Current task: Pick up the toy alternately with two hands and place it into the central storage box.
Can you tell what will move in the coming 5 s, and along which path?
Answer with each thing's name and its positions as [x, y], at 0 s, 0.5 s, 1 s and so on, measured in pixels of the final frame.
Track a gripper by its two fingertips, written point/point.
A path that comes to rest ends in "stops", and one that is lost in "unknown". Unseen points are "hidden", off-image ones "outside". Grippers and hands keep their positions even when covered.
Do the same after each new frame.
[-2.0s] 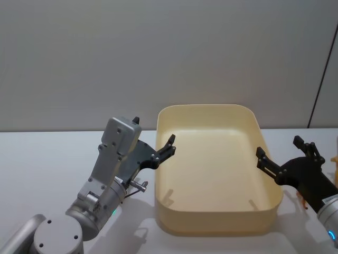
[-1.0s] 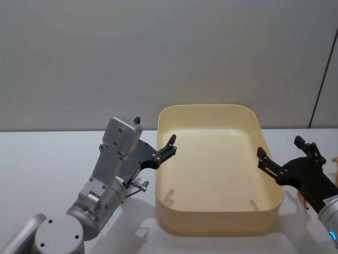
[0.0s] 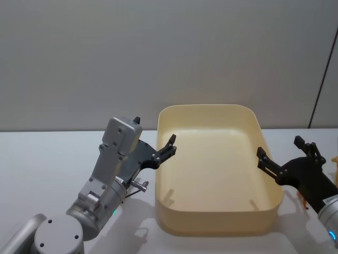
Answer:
orange toy tiger: [302, 178] [302, 178] [302, 178] [302, 178] [300, 177] [299, 176] [297, 174] [299, 164] [294, 138] [271, 124] [244, 172]
robot's right gripper: [259, 148]/[294, 137] [268, 150]/[303, 140] [295, 159]/[332, 149] [297, 171]/[332, 164] [287, 178]/[320, 171] [280, 179]/[306, 172] [284, 177]/[295, 174] [292, 170]/[302, 168] [292, 138]/[302, 134] [259, 115]/[269, 111] [226, 116]/[248, 105]

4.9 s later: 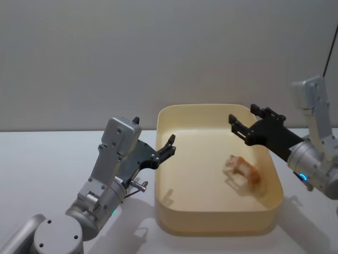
tan toy cow: hidden hidden [337, 173] [337, 173] [337, 173] [337, 173] [337, 172] [330, 168] [317, 147] [285, 115] [239, 134]
robot's right gripper: [231, 115]/[250, 106] [234, 115]/[263, 101] [286, 119]/[320, 107] [331, 139]/outside outside [327, 174]/outside [324, 179]/outside [327, 178]/outside [310, 153]/[321, 150] [272, 109]/[282, 105] [233, 108]/[249, 101]

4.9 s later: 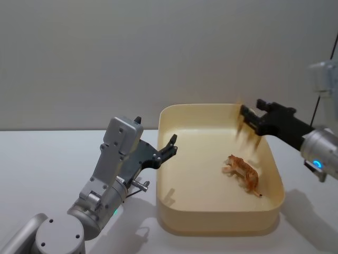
tan toy cow: [248, 129] [202, 156] stops
black toy bear: hidden hidden hidden hidden hidden [122, 177] [122, 177] [121, 177] [120, 173] [119, 157] [129, 140]
robot's left gripper: [136, 120]/[170, 137] [136, 120]/[170, 137] [136, 120]/[170, 137] [131, 131]/[165, 145] [118, 145]/[153, 153] [107, 157]/[141, 164] [101, 169]/[134, 174] [103, 174]/[130, 178] [111, 177]/[123, 178] [106, 164]/[117, 166] [118, 133]/[129, 136]
robot's right gripper: [241, 106]/[254, 101] [221, 111]/[247, 100] [255, 103]/[285, 94] [273, 100]/[304, 91] [278, 99]/[310, 90] stops

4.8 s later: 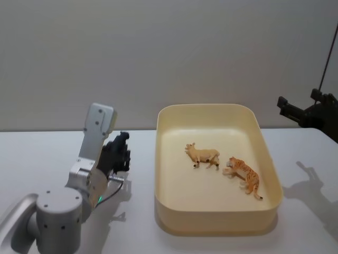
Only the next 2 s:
tan toy cow: [202, 156] [202, 156] [202, 156] [214, 151] [213, 152]
black toy bear: [119, 147] [143, 129] [167, 110] [177, 169] [178, 170]
robot's left gripper: [110, 145]/[121, 148] [133, 120]/[144, 124] [162, 108]/[172, 115] [189, 101]/[204, 119] [203, 98]/[220, 129]

